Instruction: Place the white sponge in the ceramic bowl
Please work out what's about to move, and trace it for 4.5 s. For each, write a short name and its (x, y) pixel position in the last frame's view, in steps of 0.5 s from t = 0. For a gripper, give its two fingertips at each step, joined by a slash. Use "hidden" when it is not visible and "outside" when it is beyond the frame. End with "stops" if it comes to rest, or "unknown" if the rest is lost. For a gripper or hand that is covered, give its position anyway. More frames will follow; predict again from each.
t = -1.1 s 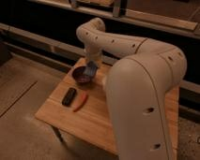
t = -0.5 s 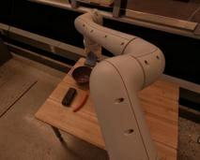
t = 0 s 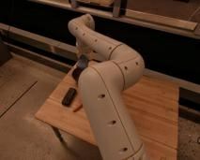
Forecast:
blue-grey sponge: (82, 63) (78, 66) (84, 66) (85, 67) (82, 70) (81, 71) (80, 71) (81, 71) (82, 72) (84, 74)
robot's right gripper: (87, 61)/(88, 61) (81, 65)/(82, 65) (89, 65)/(91, 65) (89, 67)/(90, 67) (86, 69)/(87, 70) (84, 71)/(86, 71) (84, 72)/(87, 72) (79, 71)/(93, 74) (78, 70)/(94, 74) (78, 69)/(95, 73)

